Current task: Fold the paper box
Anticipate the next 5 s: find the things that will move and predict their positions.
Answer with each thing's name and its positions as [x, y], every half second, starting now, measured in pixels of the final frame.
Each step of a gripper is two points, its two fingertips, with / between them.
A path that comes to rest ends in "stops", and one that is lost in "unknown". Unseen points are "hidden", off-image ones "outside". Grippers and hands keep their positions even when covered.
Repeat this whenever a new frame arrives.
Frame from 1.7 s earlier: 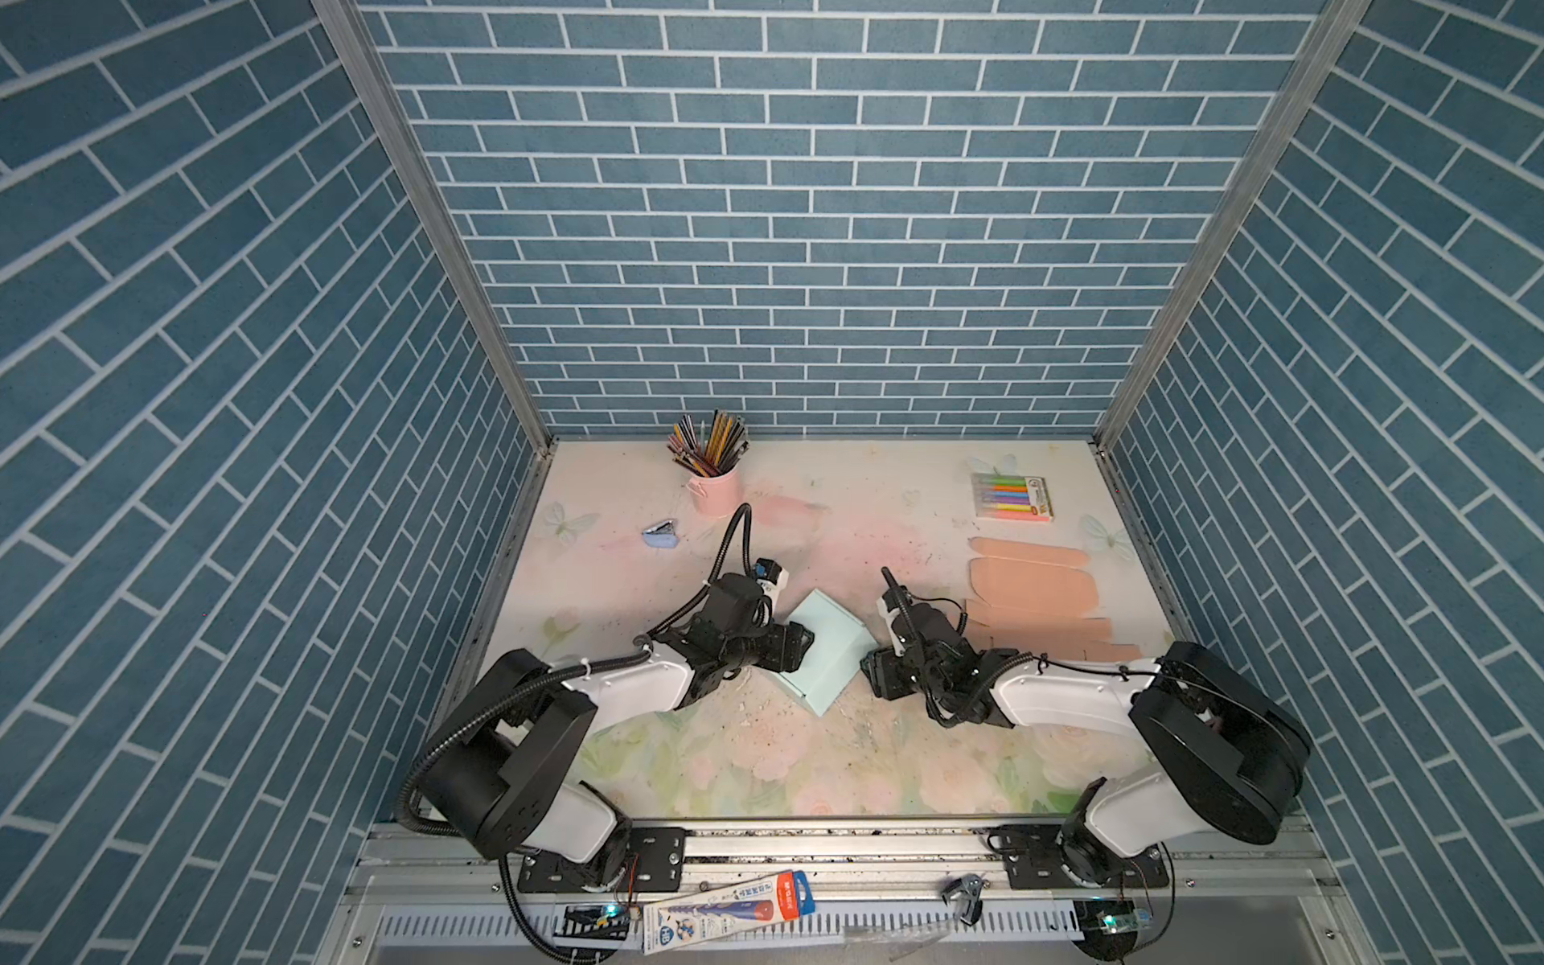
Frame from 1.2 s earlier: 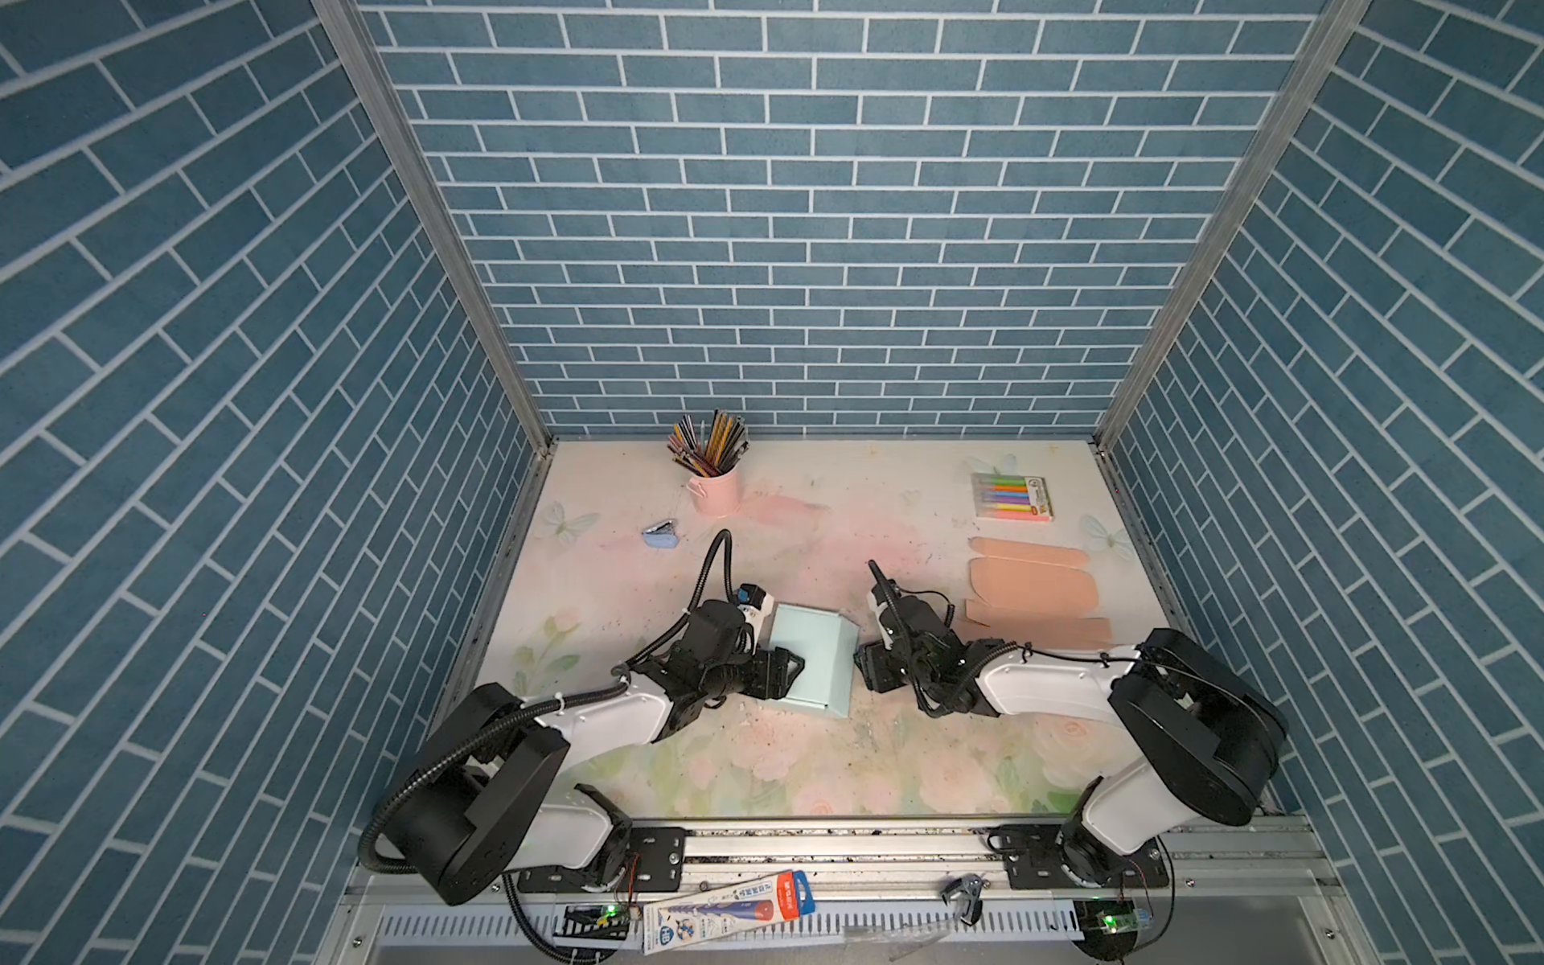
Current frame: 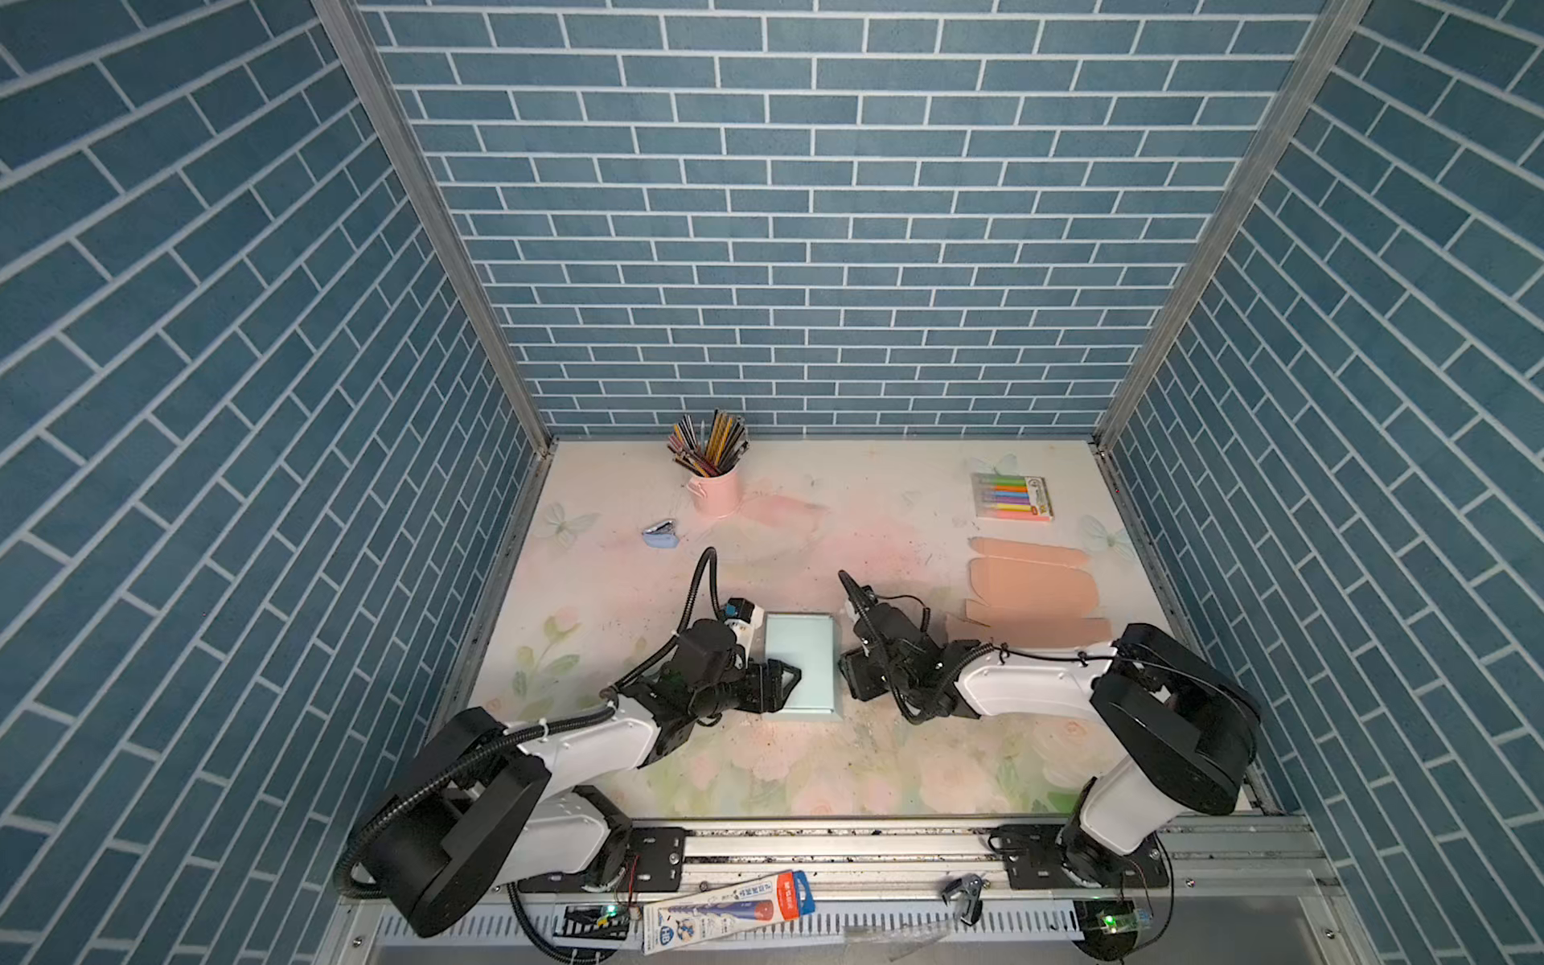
robot's left gripper: [767, 671]/[801, 676] [765, 678]/[799, 682] [763, 683]/[796, 687] [759, 689]/[794, 695] [764, 711]/[798, 719] stops
robot's right gripper: [838, 668]/[868, 656] [836, 671]/[865, 658] [835, 676]/[864, 663] [844, 692]/[873, 679] [844, 715]/[873, 701] stops

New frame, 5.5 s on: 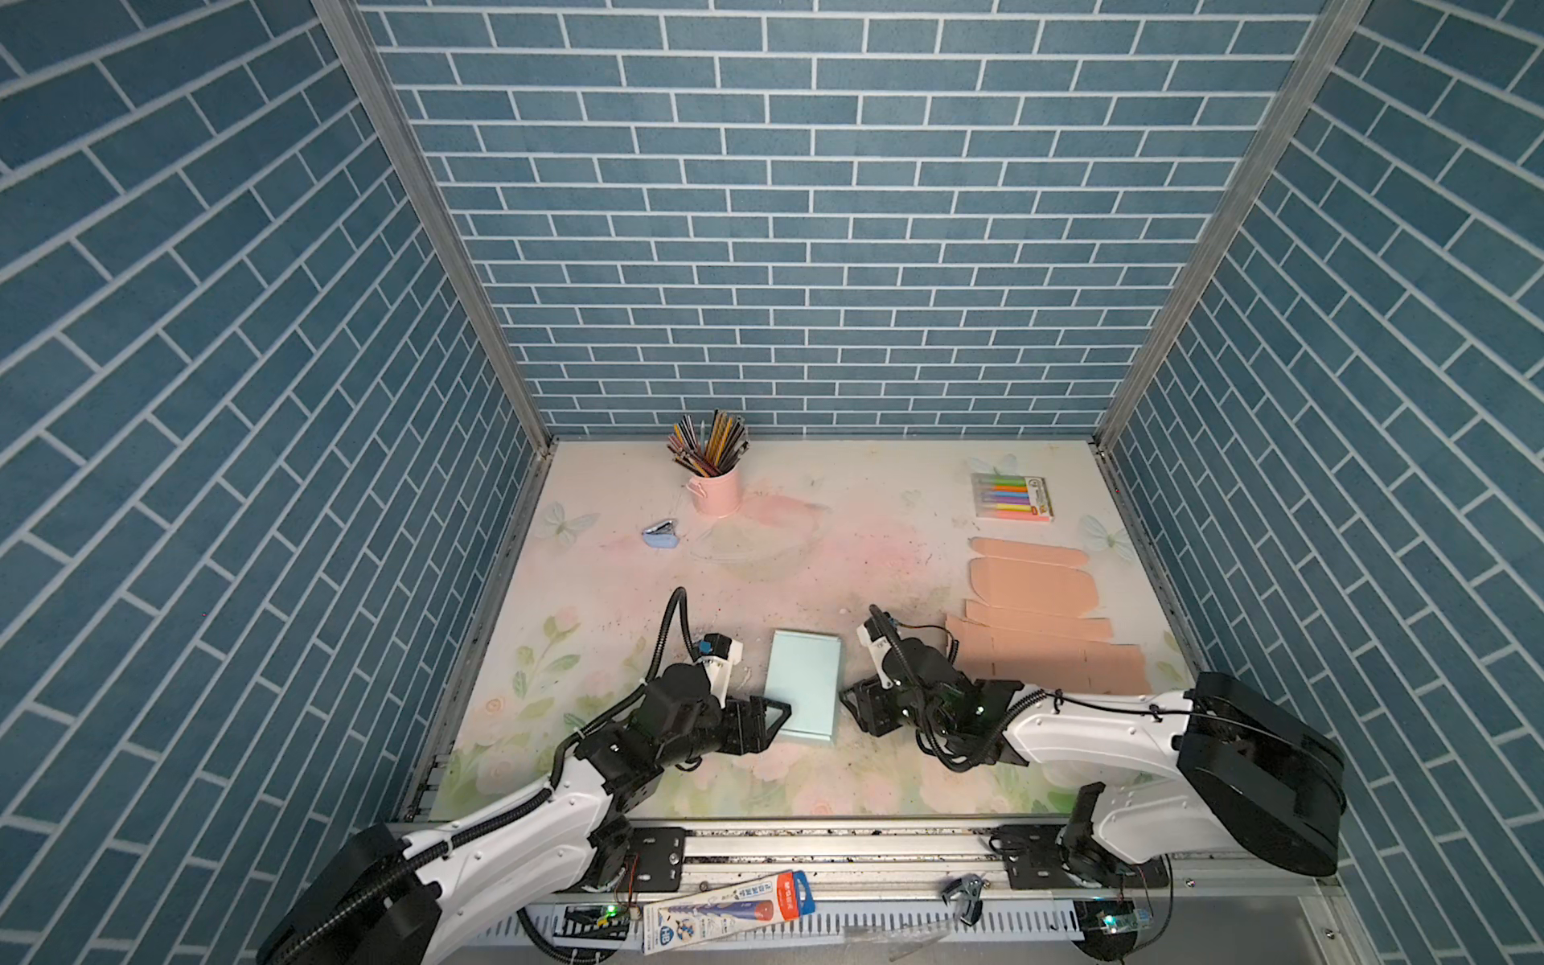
robot's left gripper: [754, 708]/[789, 711] [753, 687]/[790, 690] [768, 668]/[804, 672] [771, 665]/[807, 670] [769, 665]/[805, 669] [768, 665]/[804, 668] [767, 665]/[802, 669] [760, 676]/[794, 682] [761, 703]/[794, 710] [764, 722]/[798, 729] [763, 727]/[799, 733]
robot's right gripper: [841, 695]/[867, 685] [847, 683]/[872, 674] [849, 671]/[875, 663] [842, 662]/[868, 653] [837, 663]/[863, 654] [834, 666]/[859, 656] [838, 673]/[863, 663] [842, 688]/[867, 677] [843, 724]/[867, 712] [837, 737]/[859, 724] [832, 733]/[854, 721]

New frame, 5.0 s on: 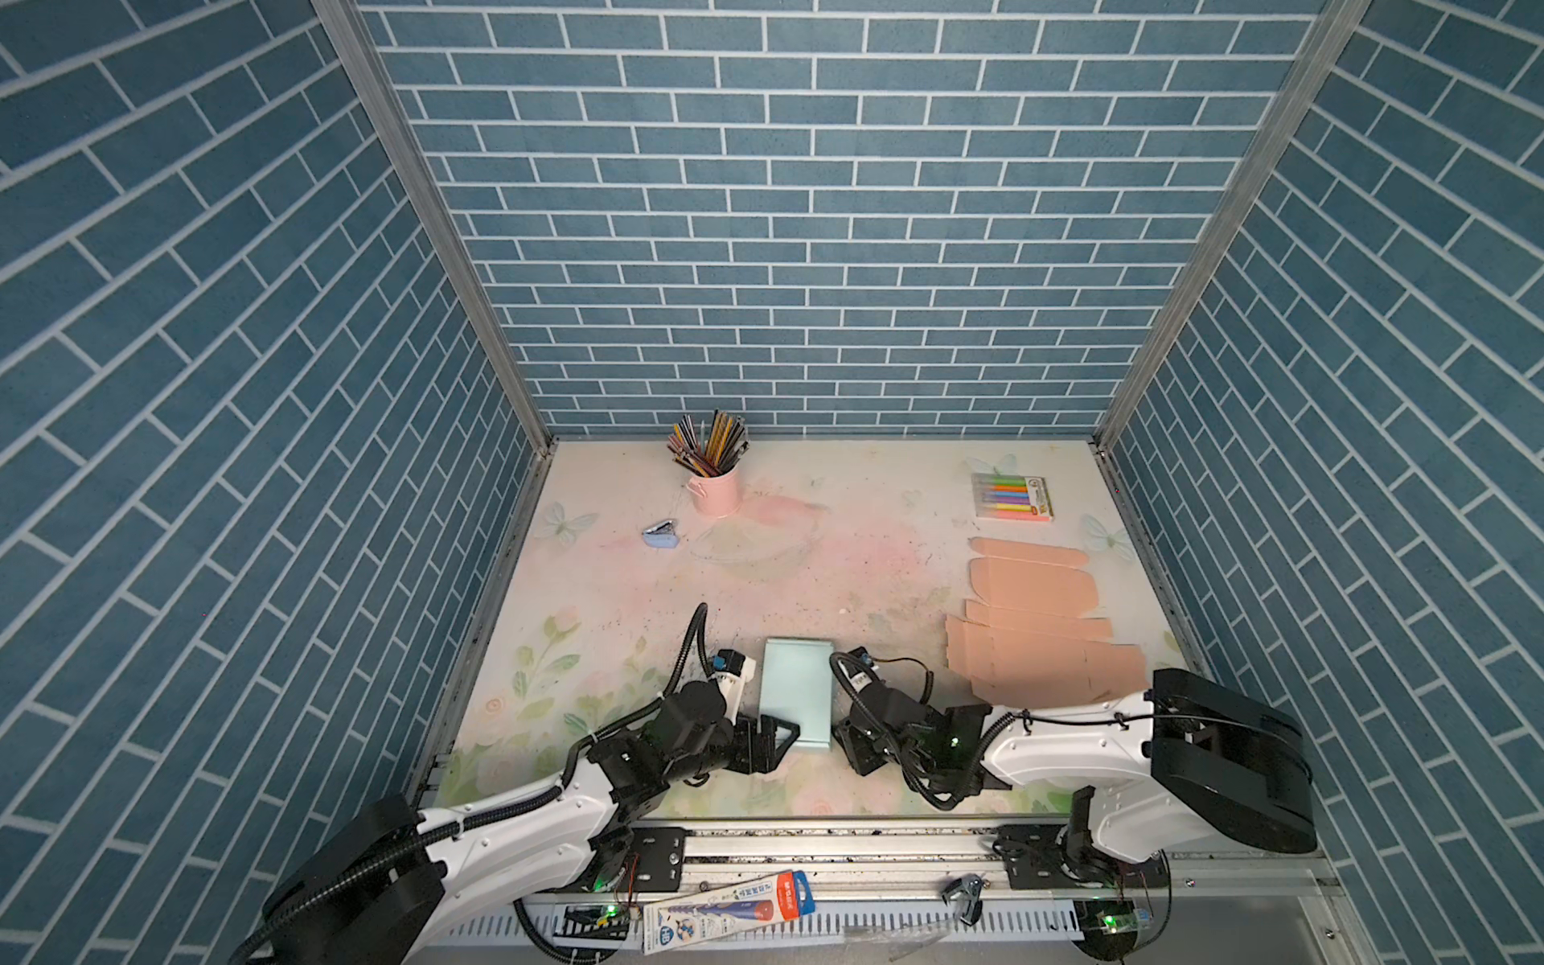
light blue paper box: [796, 692] [794, 688] [796, 680] [801, 673] [801, 671] [798, 671] [796, 671] [796, 671] [798, 668] [800, 662] [801, 647]
robot's left gripper: [763, 727]/[799, 733] [761, 719]/[799, 724] [753, 696]/[792, 699] [748, 660]/[789, 662] [734, 656]/[776, 657] [737, 695]/[782, 698] [748, 721]/[788, 721] [755, 719]/[794, 718] [761, 701]/[799, 701] [761, 687]/[798, 687] [756, 663]/[793, 662]
robot's right gripper: [832, 733]/[854, 721] [829, 730]/[852, 717] [814, 730]/[838, 716] [791, 730]/[815, 714] [816, 704]/[848, 685] [839, 651]/[871, 639] [828, 640]/[857, 629] stops

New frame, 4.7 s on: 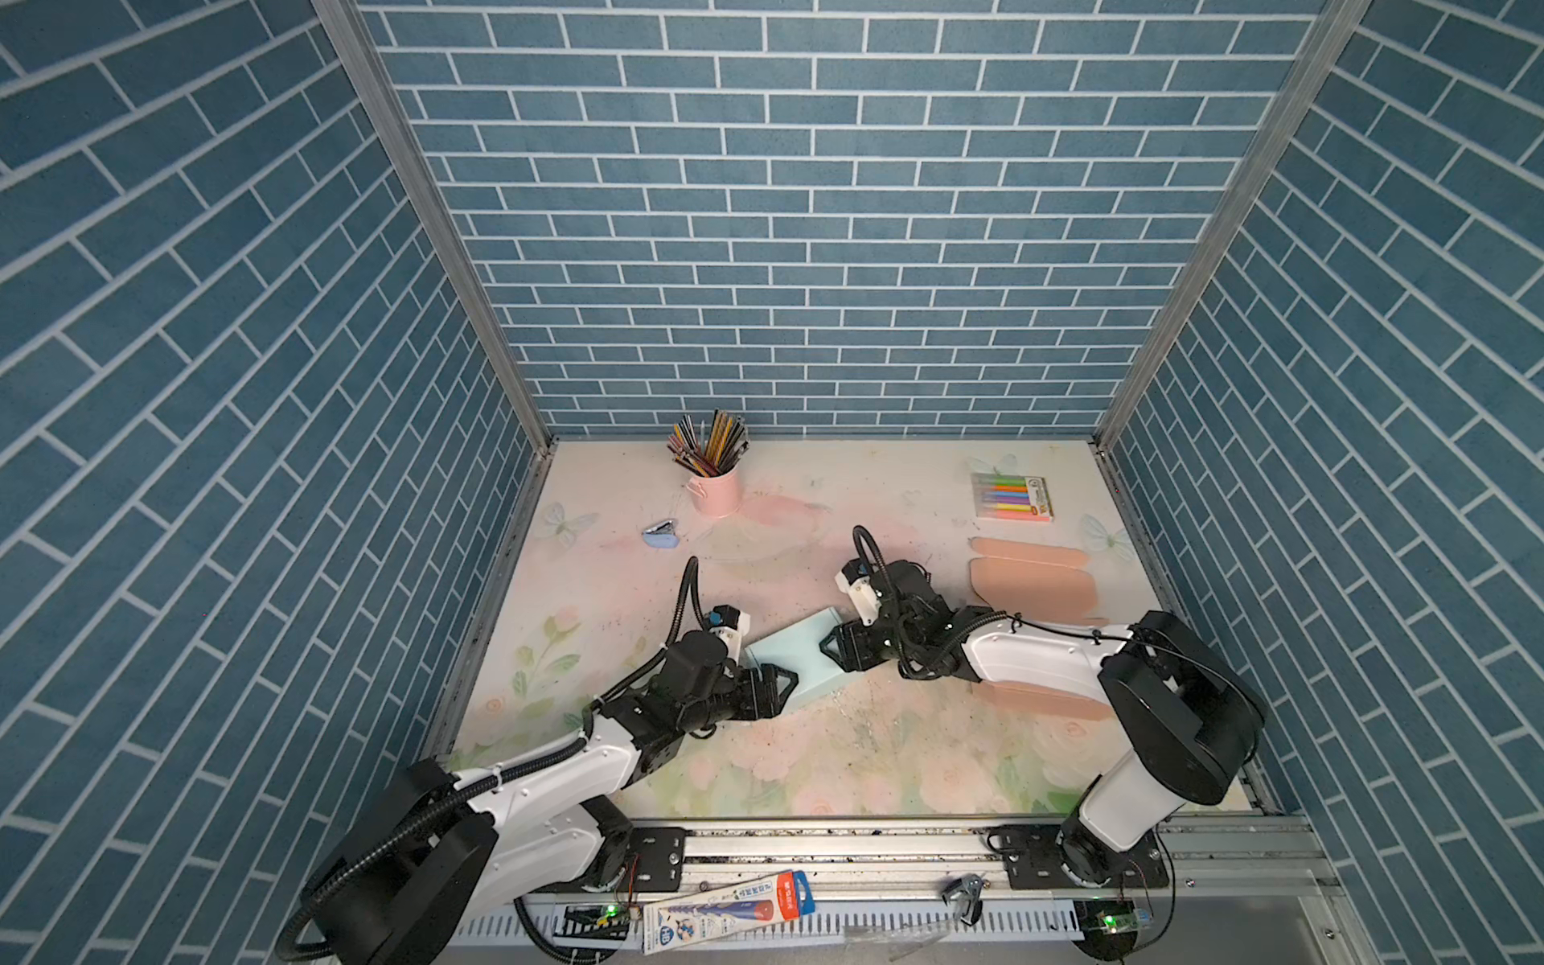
light blue paper box: [801, 659] [801, 634] [803, 607] [806, 593] [807, 591] [808, 589] [806, 579] [807, 566] [811, 550] [815, 539] [818, 531]
robot's left gripper: [759, 680]/[797, 679] [756, 652]/[792, 649] [762, 616]/[797, 612] [754, 598]/[793, 595] [772, 653]/[818, 658] [795, 631]/[844, 634] [791, 615]/[839, 615] [791, 596]/[838, 595] [800, 580]/[846, 578] [805, 569]/[850, 564] [811, 561]/[855, 554]
robot's right gripper: [821, 648]/[848, 637] [816, 629]/[843, 619] [819, 595]/[846, 588] [820, 596]/[856, 587] [843, 600]/[883, 588] [880, 624]/[919, 612] [897, 621]/[939, 610] [902, 619]/[944, 609] [910, 615]/[952, 606] [915, 620]/[957, 612] [918, 625]/[961, 617]

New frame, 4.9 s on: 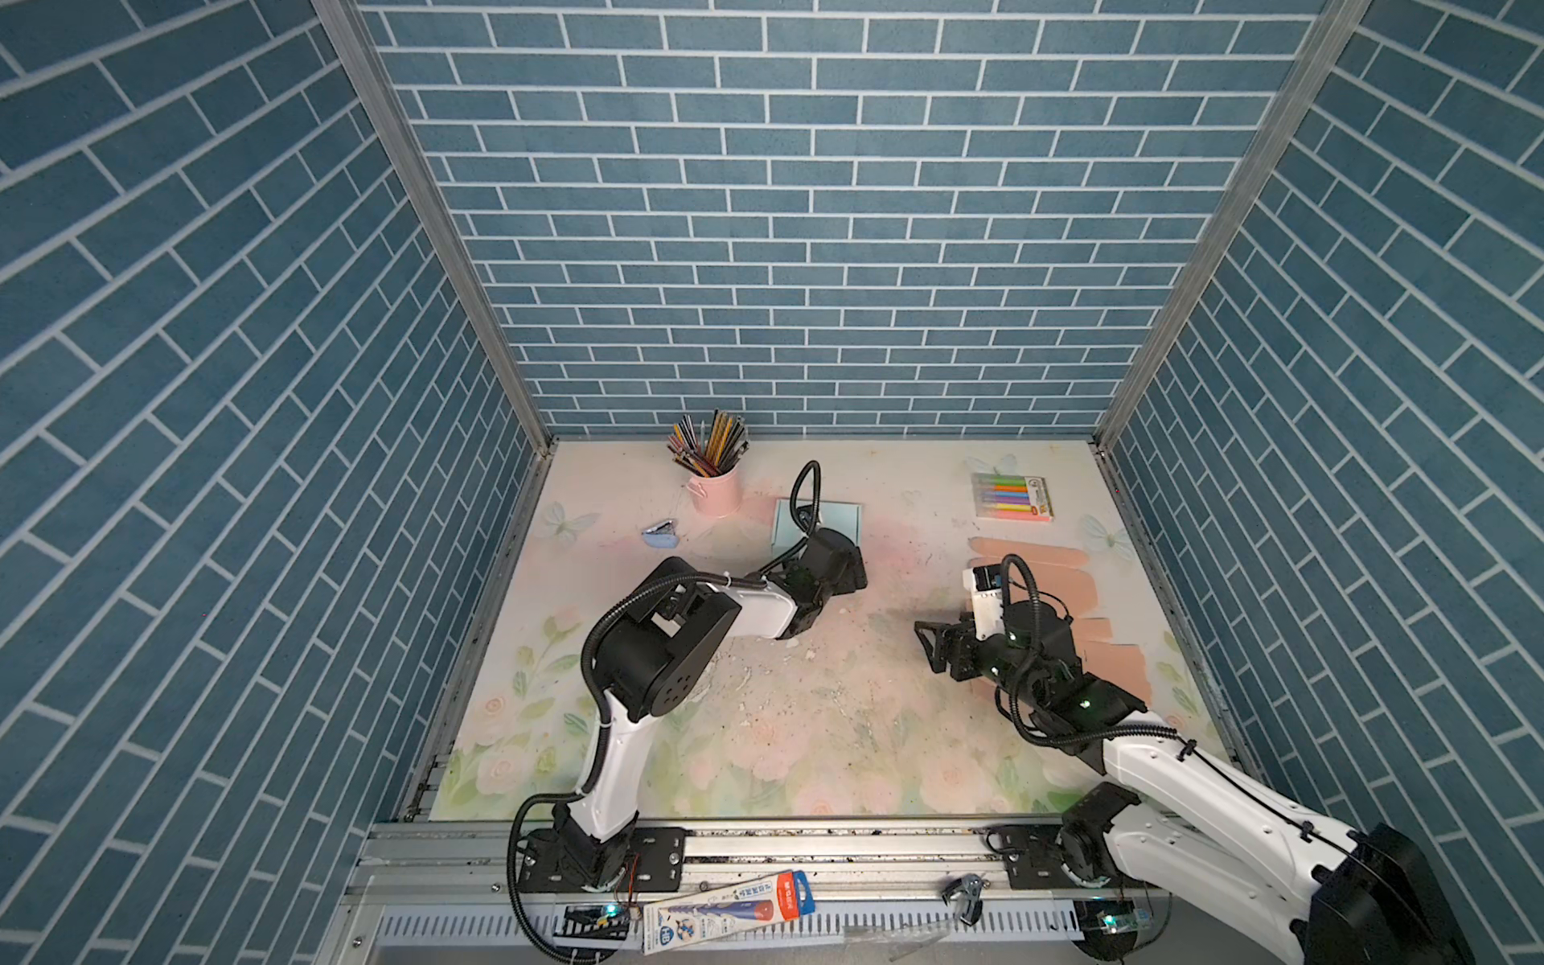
robot's left gripper: [811, 561]/[855, 554] [810, 574]/[856, 570] [818, 612]/[864, 620] [780, 647]/[827, 658] [772, 654]/[819, 665] [772, 663]/[818, 672] [772, 664]/[816, 674] [770, 665]/[815, 673] [768, 661]/[811, 664] stops
robot's right gripper: [918, 625]/[960, 617] [926, 637]/[974, 631] [928, 638]/[985, 631] [936, 643]/[984, 635] [944, 649]/[984, 640] [959, 649]/[978, 643] [970, 645]/[976, 643] [976, 635]/[981, 634] [962, 616]/[983, 613] [941, 634]/[967, 627] [941, 644]/[962, 637]

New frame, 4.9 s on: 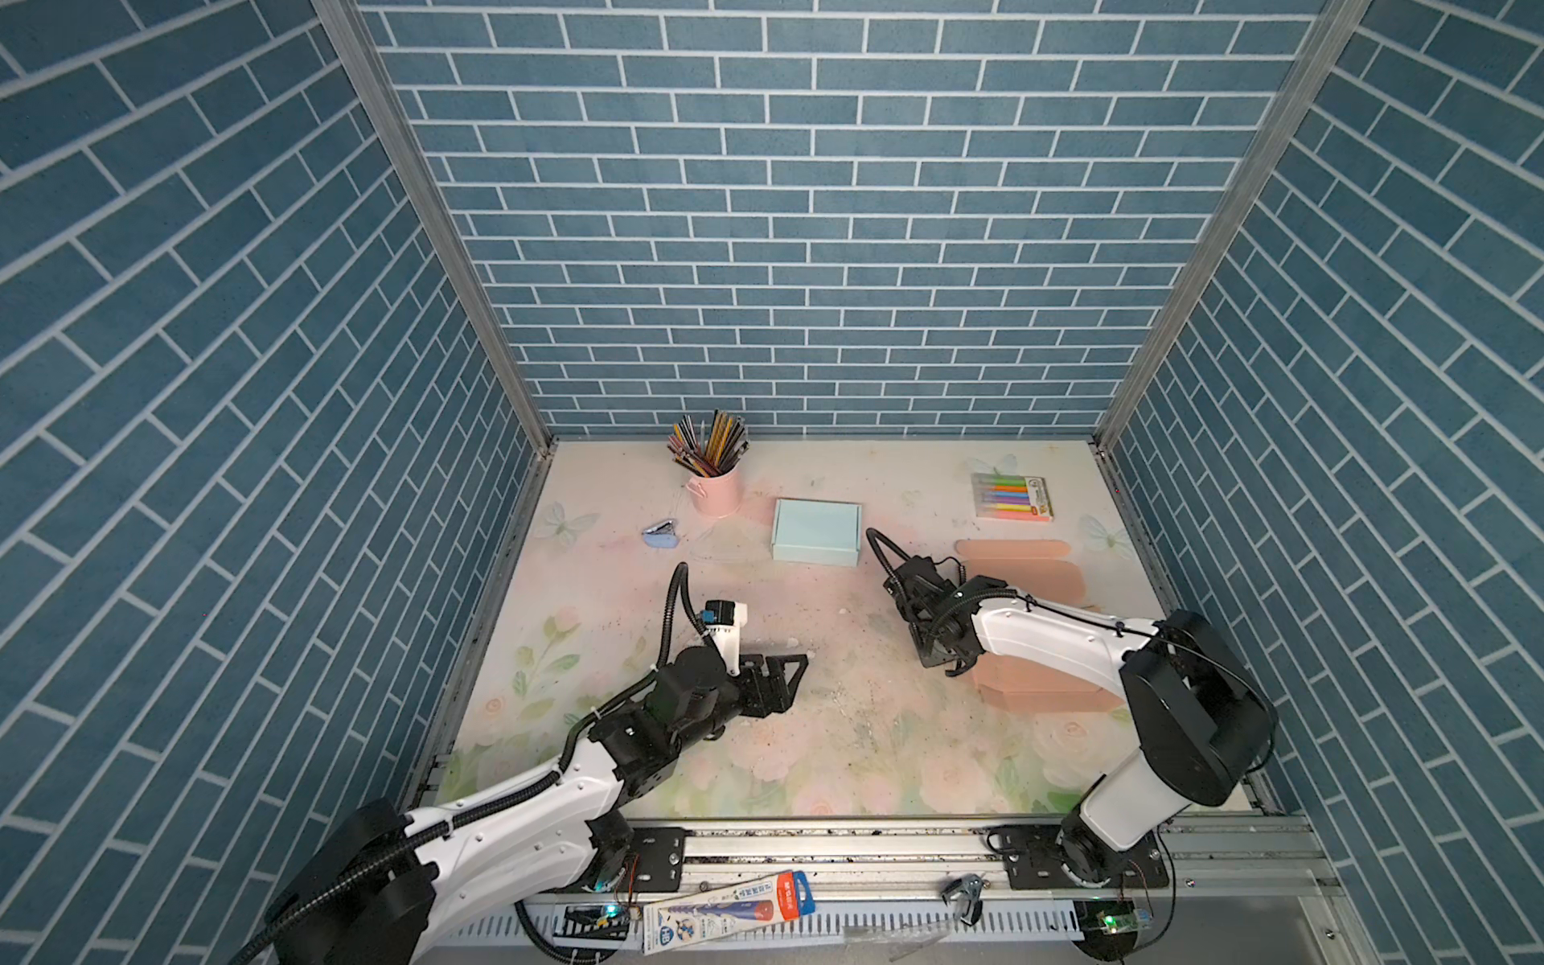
flat salmon cardboard box blank: [1032, 625] [1027, 621] [997, 614] [950, 603] [883, 603] [836, 634] [821, 669] [818, 684] stops
robot's left gripper: [764, 658]/[805, 659] [762, 660]/[804, 662] [760, 662]/[801, 664] [737, 644]/[777, 641] [704, 603]/[742, 595] [686, 578]/[724, 568] [688, 585]/[726, 575] [695, 607]/[732, 597] [702, 610]/[738, 603] [735, 634]/[770, 635] [781, 660]/[814, 676]
robot's right gripper: [937, 643]/[962, 634] [958, 645]/[964, 643] [959, 643]/[961, 642] [927, 617]/[929, 616] [876, 627]/[878, 626] [829, 670]/[831, 668] [811, 729]/[812, 728] [809, 762]/[814, 746] [803, 744]/[824, 716] [866, 725]/[892, 719] [911, 722]/[935, 728]

